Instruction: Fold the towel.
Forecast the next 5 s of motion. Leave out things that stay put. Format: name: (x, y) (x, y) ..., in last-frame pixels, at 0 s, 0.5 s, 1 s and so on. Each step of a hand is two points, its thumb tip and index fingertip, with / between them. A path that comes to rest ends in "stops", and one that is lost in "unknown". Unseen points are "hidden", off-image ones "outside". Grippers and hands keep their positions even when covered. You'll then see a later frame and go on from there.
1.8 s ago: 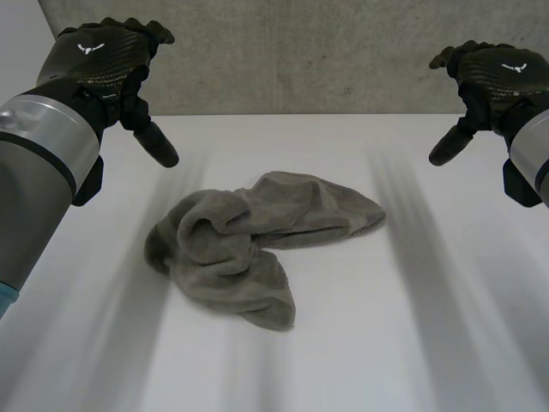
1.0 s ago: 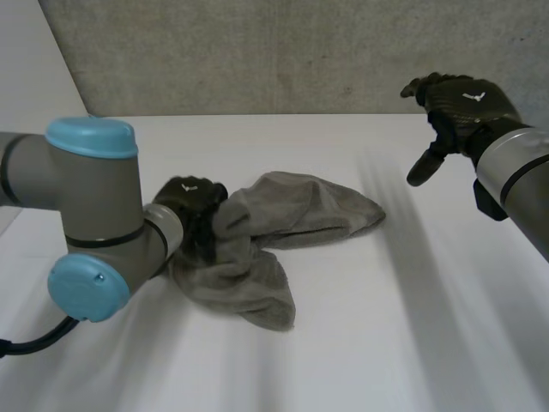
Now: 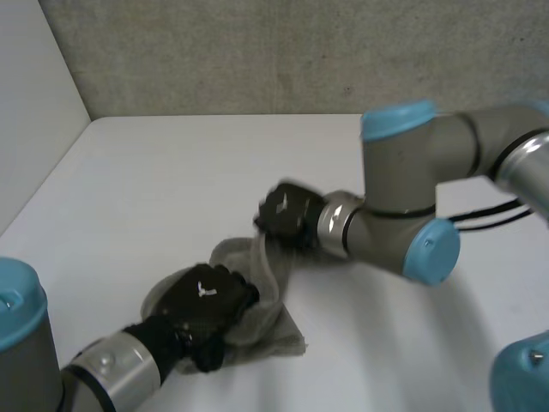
grey towel: (260, 284) (240, 4) (238, 229) (238, 235) (239, 241) (250, 240) (265, 238) (269, 242) (297, 223) (306, 208) (312, 200)
left hand: (211, 366)/(255, 300) outside (168, 274)/(178, 233) (163, 284)/(176, 241) (159, 295)/(173, 248) (159, 296)/(171, 243) (157, 296)/(164, 242) (134, 310)/(141, 275) (115, 227)/(123, 203) (118, 168)/(122, 145) (154, 177)/(161, 138)
right hand: (286, 248)/(258, 226) outside (330, 256)/(294, 220) (328, 243)/(299, 217) (326, 231)/(304, 213) (364, 228)/(347, 215) (421, 233)/(408, 219) (441, 239)/(432, 224) (478, 177)/(465, 163) (461, 130)/(442, 112) (434, 134)/(411, 111)

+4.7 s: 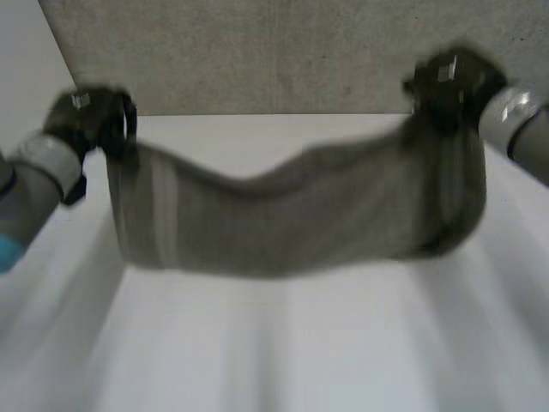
grey towel: (299, 207) (320, 195) (342, 183) (356, 191) (345, 171) (313, 155) (304, 252) (314, 262) (288, 192) (274, 61) (261, 172)
left hand: (129, 163)/(131, 138) (171, 186)/(181, 137) (214, 210)/(230, 136) (257, 203)/(274, 130) (194, 145)/(201, 108) (133, 94)/(135, 67) (128, 215)/(133, 196) (137, 254)/(139, 214) (110, 122)/(112, 89) outside (138, 233)/(149, 203)
right hand: (433, 125)/(412, 106) (435, 139)/(411, 114) (436, 153)/(410, 123) (440, 172)/(416, 142) (466, 120)/(448, 95) (498, 58)/(484, 31) (453, 146)/(443, 130) (449, 153)/(439, 138) (461, 57)/(444, 47) outside (379, 216)/(359, 200)

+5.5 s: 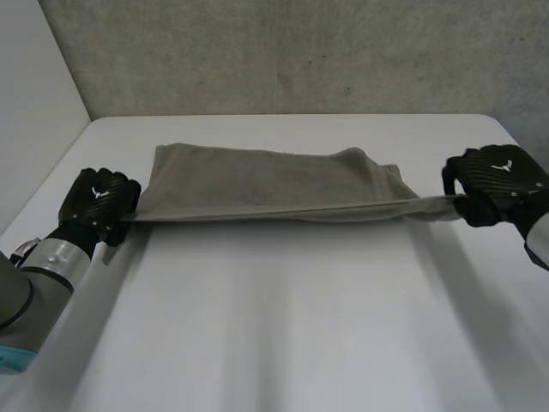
grey towel: (276, 188) (280, 197) (282, 206) (286, 230) (284, 219) (282, 218) (282, 218) (310, 221) (337, 225) (365, 228) (322, 227)
left hand: (123, 233)/(133, 209) (128, 242)/(135, 223) (96, 203)/(99, 185) (101, 212)/(108, 197) (143, 185)/(152, 170) (143, 193)/(160, 125) (118, 167)/(117, 66) (123, 184)/(119, 87) (128, 202)/(121, 108) (133, 220)/(123, 129) (136, 223)/(127, 131)
right hand: (458, 206)/(449, 193) (466, 222)/(458, 210) (487, 191)/(477, 179) (498, 218)/(482, 203) (427, 185)/(413, 166) (421, 179)/(405, 122) (433, 183)/(409, 106) (468, 193)/(453, 133) (503, 204)/(497, 160) (538, 215)/(540, 187) (305, 205)/(282, 165)

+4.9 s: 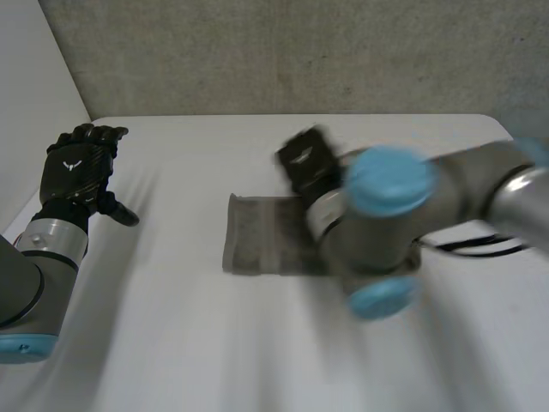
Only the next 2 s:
grey towel: (325, 226) (311, 232) (319, 231) (289, 230) (270, 230)
left hand: (136, 222)/(127, 130) (138, 224)/(130, 133) (144, 227)/(138, 136) (175, 198)/(172, 103) (194, 181)/(192, 84)
right hand: (302, 199)/(281, 163) (318, 230)/(286, 172) (405, 267)/(384, 234) (321, 260)/(285, 211) (271, 257)/(225, 197)

